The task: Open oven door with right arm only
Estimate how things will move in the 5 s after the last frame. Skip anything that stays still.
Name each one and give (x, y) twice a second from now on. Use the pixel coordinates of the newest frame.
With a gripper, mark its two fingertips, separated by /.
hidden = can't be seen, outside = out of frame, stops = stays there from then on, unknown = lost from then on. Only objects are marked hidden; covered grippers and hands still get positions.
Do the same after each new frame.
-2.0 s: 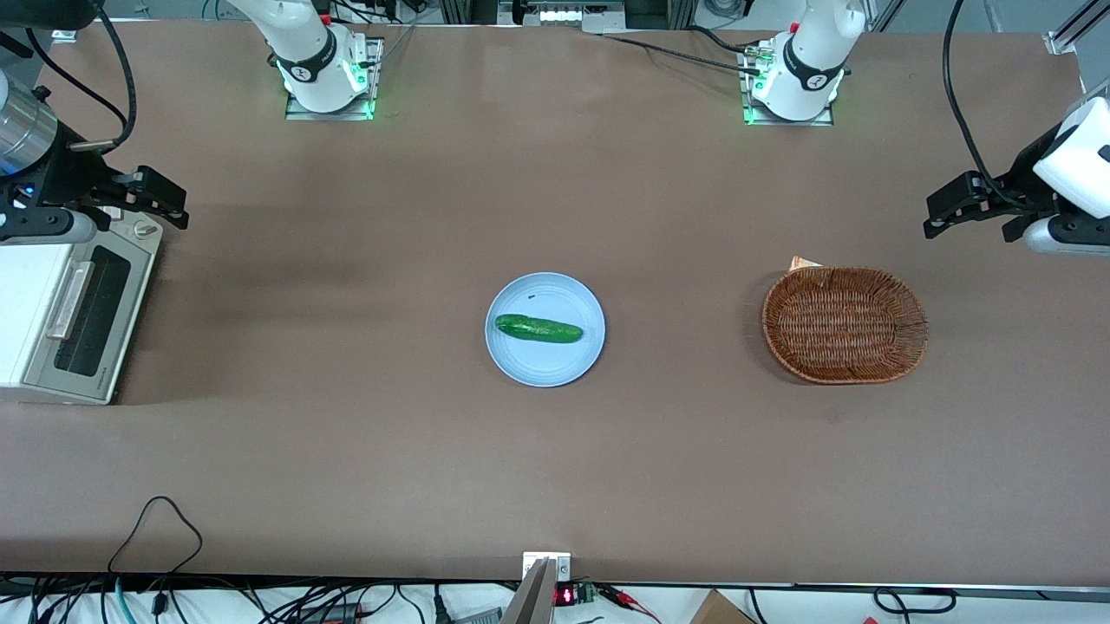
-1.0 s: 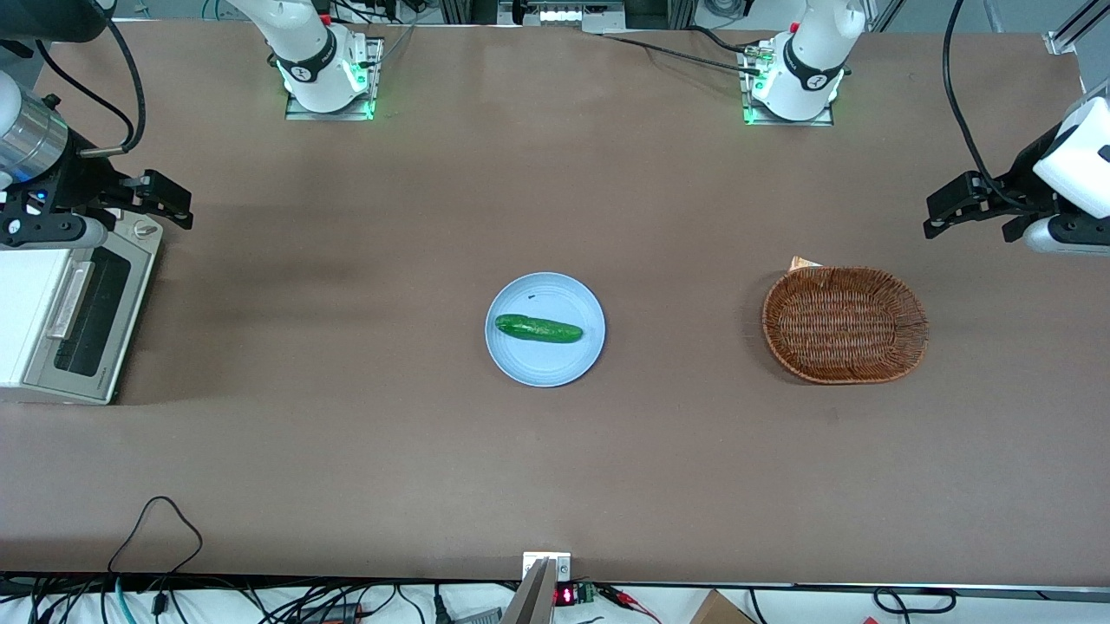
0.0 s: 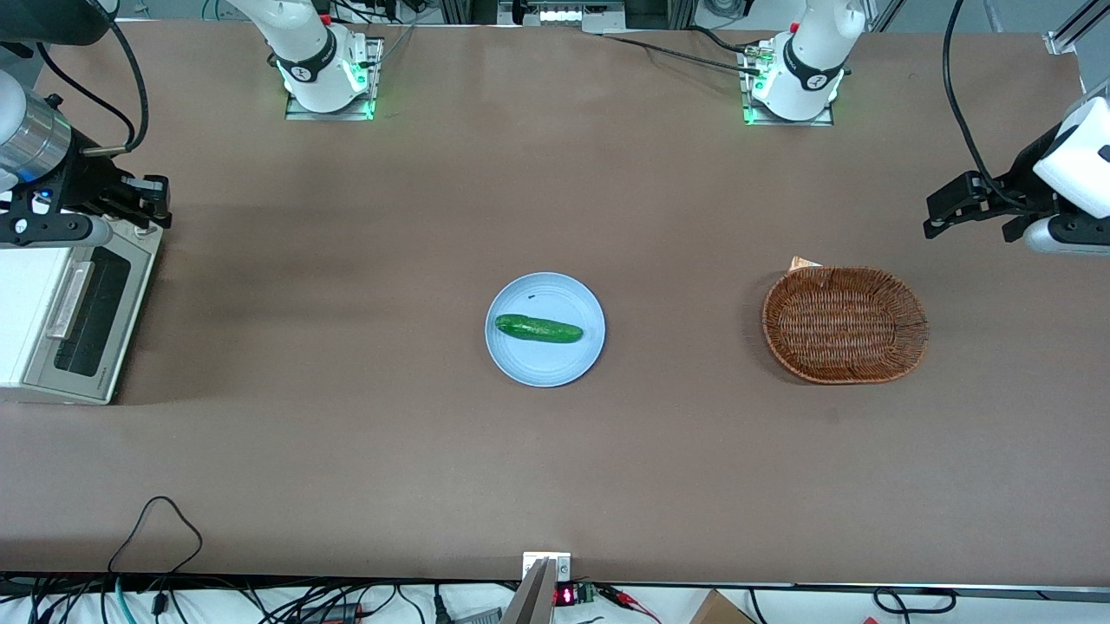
left gripper: (168, 225)/(170, 203) (163, 227)/(168, 205) (160, 241)/(168, 220) (137, 266)/(145, 246) (115, 291)/(121, 273) (95, 307)/(100, 290) (81, 307)/(86, 291) (75, 309)/(80, 293) (75, 309)/(80, 293) (84, 308)/(90, 293) (107, 307)/(113, 292)

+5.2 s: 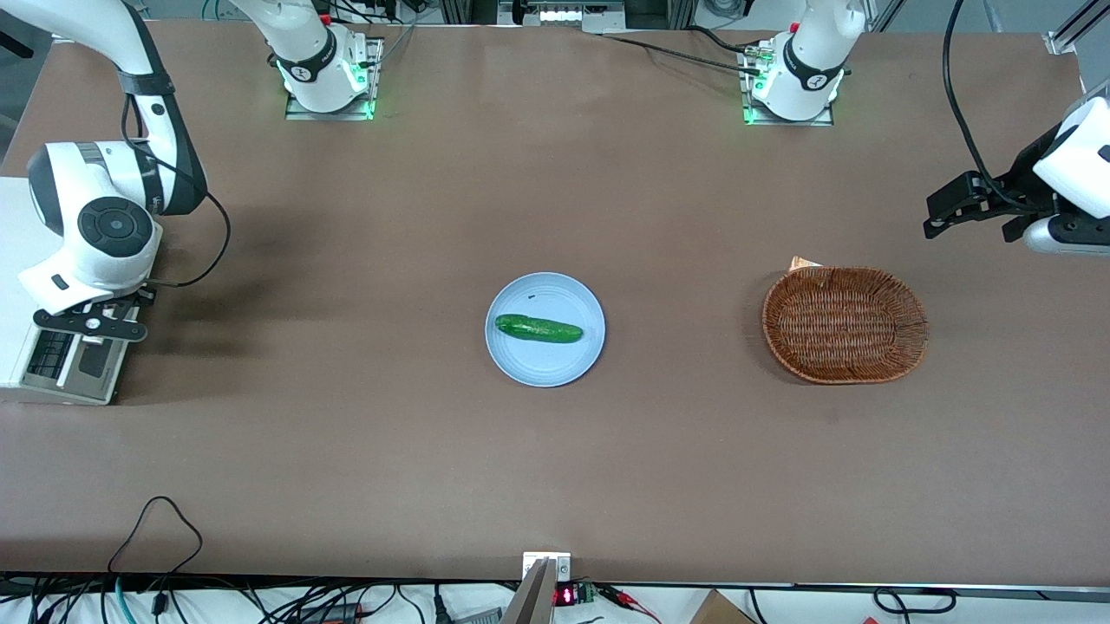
oven door with glass window: (108, 315) (118, 315) (131, 318) (143, 320) (155, 323) (162, 326) stops
left gripper: (116, 307)/(121, 291) (135, 308)/(140, 293) (156, 313)/(161, 297) (177, 317)/(182, 302) (196, 323)/(201, 308) (209, 328)/(214, 313) (219, 330)/(224, 314) (228, 330)/(233, 314) (234, 317)/(241, 300) (240, 305)/(249, 285) (234, 281)/(241, 257)

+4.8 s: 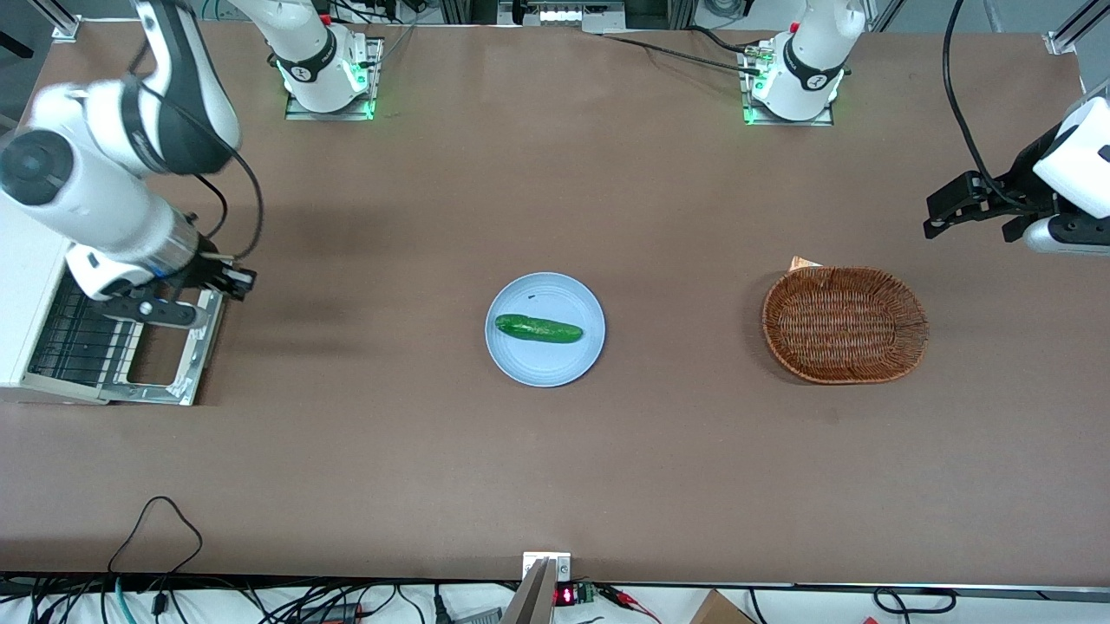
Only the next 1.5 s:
left gripper: (243, 298)/(253, 277) (224, 261)/(228, 235) (216, 239)/(218, 210) (217, 232)/(219, 203)

